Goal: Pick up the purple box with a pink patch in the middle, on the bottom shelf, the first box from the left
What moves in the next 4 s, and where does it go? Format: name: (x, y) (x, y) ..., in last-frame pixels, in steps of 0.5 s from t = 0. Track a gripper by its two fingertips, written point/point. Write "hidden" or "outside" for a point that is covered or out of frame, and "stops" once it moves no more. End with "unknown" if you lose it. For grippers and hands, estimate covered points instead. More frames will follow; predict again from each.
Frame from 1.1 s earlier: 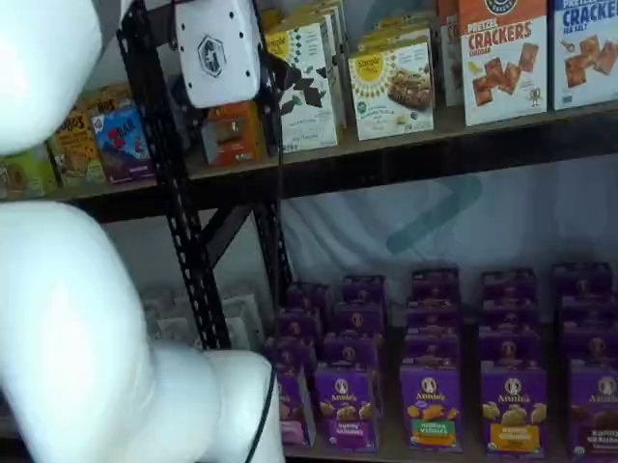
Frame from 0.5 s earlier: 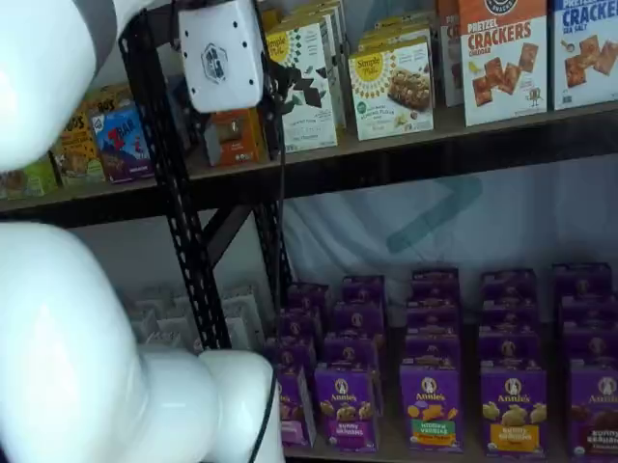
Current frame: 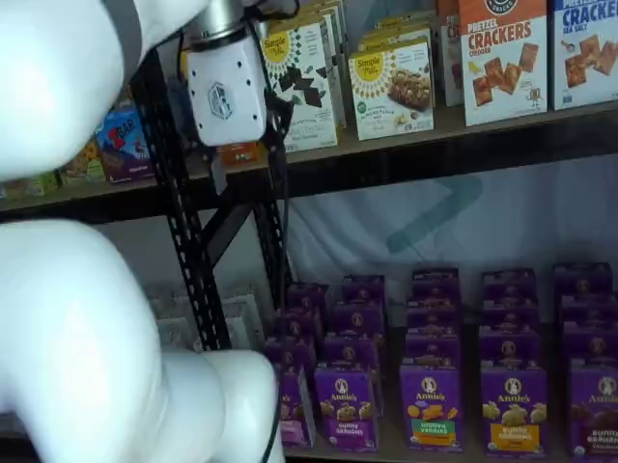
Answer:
gripper: (222, 186)/(275, 182) (228, 213)/(278, 210) (233, 248)/(279, 248) (244, 287)/(288, 285) (251, 331)/(293, 331) (255, 365)/(296, 368) (253, 395)/(293, 399) (247, 404)/(285, 409) (250, 401)/(286, 405)

